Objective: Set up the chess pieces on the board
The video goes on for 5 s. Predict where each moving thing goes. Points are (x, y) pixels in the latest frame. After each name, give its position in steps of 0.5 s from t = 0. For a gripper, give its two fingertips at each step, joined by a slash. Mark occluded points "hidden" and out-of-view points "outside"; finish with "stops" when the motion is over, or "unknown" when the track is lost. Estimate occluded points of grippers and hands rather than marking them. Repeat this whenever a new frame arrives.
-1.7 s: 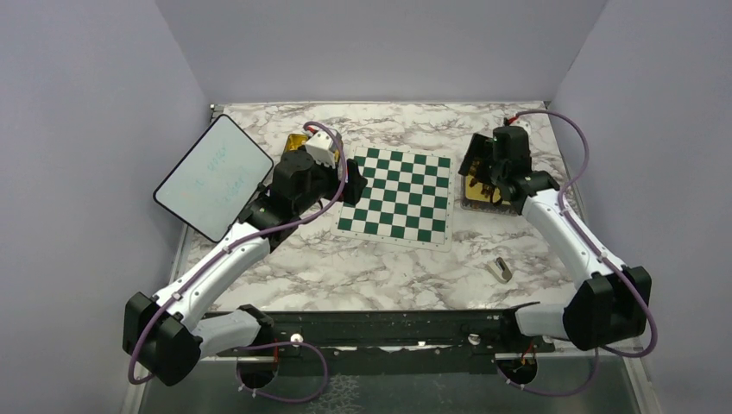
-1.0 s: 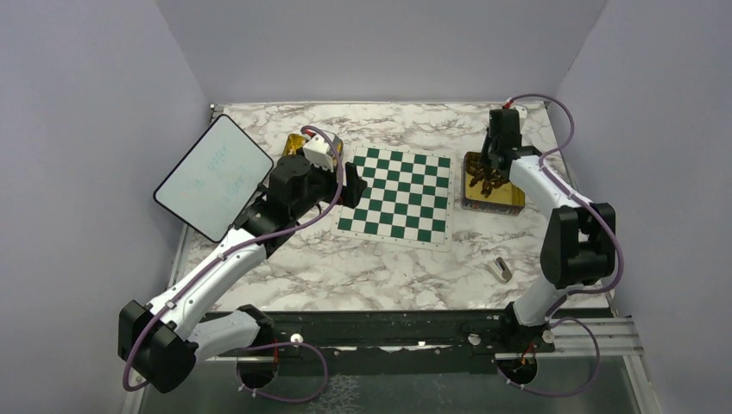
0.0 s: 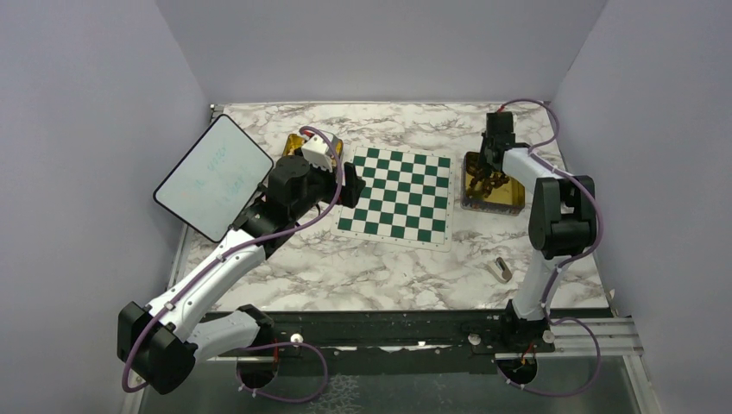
dark brown chess piece: (491, 170) (491, 170) (491, 170) (491, 170) (494, 167) (500, 163) (478, 161) (450, 159) (432, 159) (425, 160) (423, 158)
robot's right gripper: (485, 163)/(492, 164) (486, 160)/(492, 161) (486, 163)/(491, 164) (487, 164)/(490, 165) (493, 159)/(496, 160) (496, 154)/(500, 154) (469, 148)/(473, 148) (431, 142)/(434, 142) (424, 150)/(427, 150) stops

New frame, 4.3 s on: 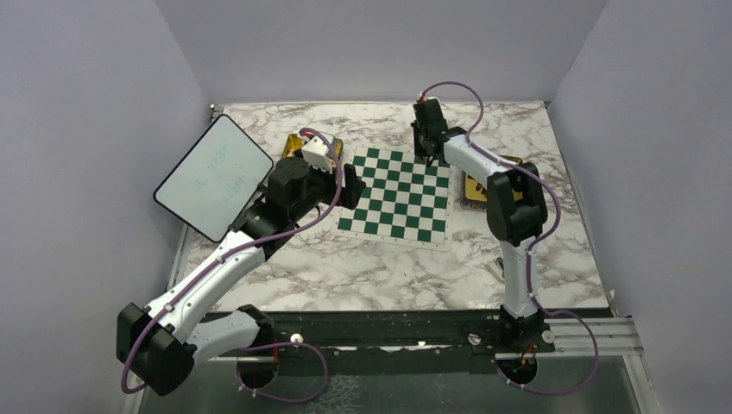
robot's right gripper: (421, 150)/(424, 149) (420, 149)/(423, 149) (421, 149)/(424, 149) (420, 151)/(424, 150) (416, 148)/(427, 147) (427, 144)/(439, 143) (480, 153)/(489, 154) (487, 157)/(493, 157) (490, 163)/(496, 164) stops

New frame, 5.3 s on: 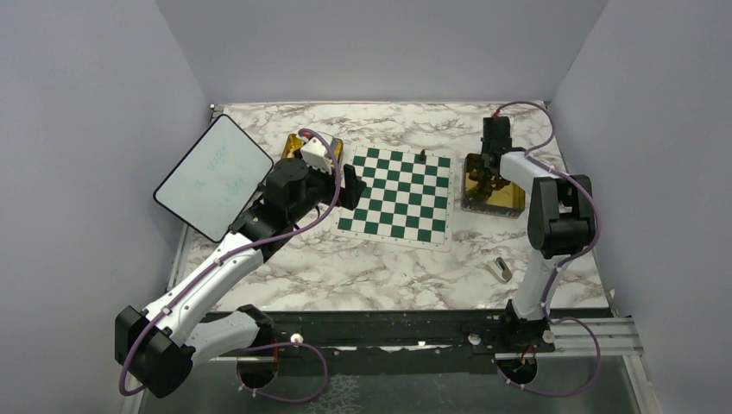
slim dark brown chess piece: (486, 180) (477, 170) (428, 182) (392, 204) (385, 217) (385, 223) (387, 216) (393, 208) (395, 200) (413, 185) (432, 169)
robot's left gripper: (333, 171)/(365, 183) (337, 175)/(367, 187) (363, 198)/(381, 221) (381, 210)/(386, 242) (384, 207)/(384, 238) (389, 218)/(387, 241) (388, 218)/(388, 225) (392, 212)/(394, 217) (390, 200)/(404, 224) (372, 197)/(394, 223) (324, 182)/(353, 190)
robot's right gripper: (493, 167)/(495, 167) (486, 163)/(488, 163) (429, 175)/(430, 175) (395, 211)/(396, 211) (390, 221)/(391, 220) (388, 225)/(388, 224) (389, 220)/(390, 219) (391, 208)/(392, 208) (394, 199)/(395, 199) (417, 176)/(418, 176) (426, 154)/(428, 154)

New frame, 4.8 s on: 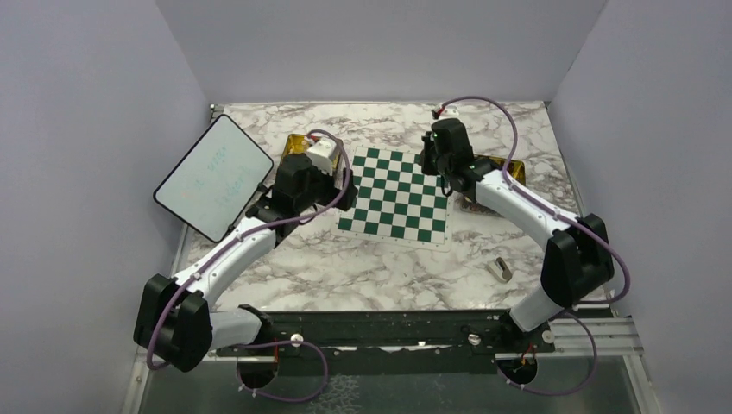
slim dark brown chess piece: (428, 170) (438, 166) (441, 162) (436, 159) stops
robot's right gripper: (424, 159)/(425, 159) (435, 153)/(437, 153) (437, 151)/(439, 151) (434, 155)/(435, 156) (433, 154)/(435, 154) (435, 157)/(436, 157) (433, 156)/(436, 156) (429, 153)/(440, 154) (448, 153)/(460, 154) (485, 164)/(495, 166) (476, 176)/(486, 177)

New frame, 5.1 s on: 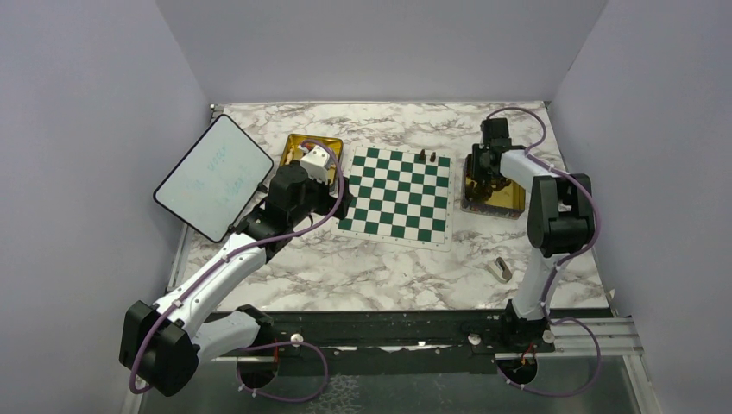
tall dark brown chess piece: (480, 182) (480, 182) (480, 182) (482, 180) (489, 174) (493, 170) (477, 166) (436, 167) (407, 172) (400, 169) (398, 169)
small dark brown chess pawn: hidden hidden hidden (482, 177) (488, 173) (492, 169) (475, 164) (434, 165) (404, 169) (398, 167) (395, 166)
robot's left gripper: (321, 184)/(352, 196) (321, 184)/(352, 196) (321, 185)/(352, 196) (322, 185)/(352, 196) (322, 185)/(352, 196) (322, 185)/(352, 196) (330, 187)/(360, 196) (356, 191)/(377, 193) (373, 180)/(386, 176) (373, 175)/(387, 178) (376, 165)/(387, 183)
robot's right gripper: (476, 178)/(486, 178) (479, 178)/(485, 178) (477, 181)/(486, 182) (482, 181)/(486, 182) (491, 170)/(495, 171) (493, 164)/(497, 164) (472, 160)/(476, 161) (436, 168)/(439, 168) (406, 172)/(409, 172) (400, 171)/(401, 171) (398, 171)/(398, 170)

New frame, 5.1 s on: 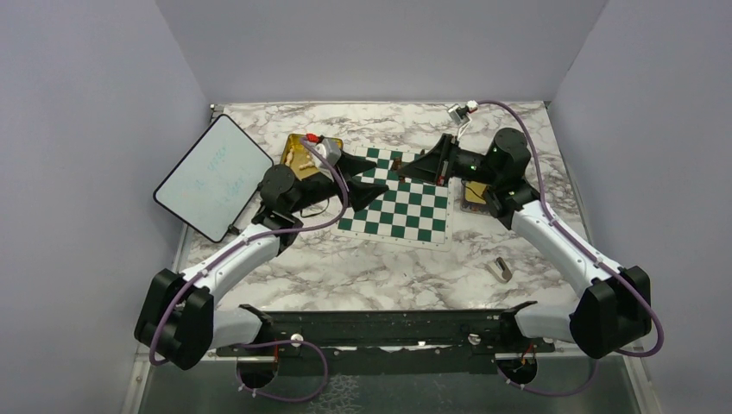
tall dark brown chess piece: (398, 169) (396, 178) (397, 182) (399, 194) (400, 228) (398, 256) (397, 266) hidden hidden (393, 255) (371, 240)
small dark brown chess pawn: (395, 166) (393, 173) (389, 173) (370, 169) (352, 172) (330, 177) (321, 176) (320, 177) (320, 178) (328, 182) (352, 190)
robot's left gripper: (378, 164)/(389, 185) (393, 164)/(399, 187) (393, 177)/(394, 179) (370, 171)/(372, 173) (354, 178)/(356, 179) (327, 180)/(329, 181) (319, 179)/(321, 180) (319, 179)/(321, 180) (320, 181)/(323, 182) (331, 187)/(333, 188) (355, 195)/(357, 196)
robot's right gripper: (398, 171)/(398, 171) (395, 180)/(396, 179) (395, 184)/(396, 183) (397, 195)/(399, 194) (400, 238)/(403, 237) (396, 259)/(400, 257) (393, 269)/(399, 265) (395, 274)/(404, 268) (401, 271)/(406, 268) (396, 261)/(400, 259) (374, 248)/(378, 246)

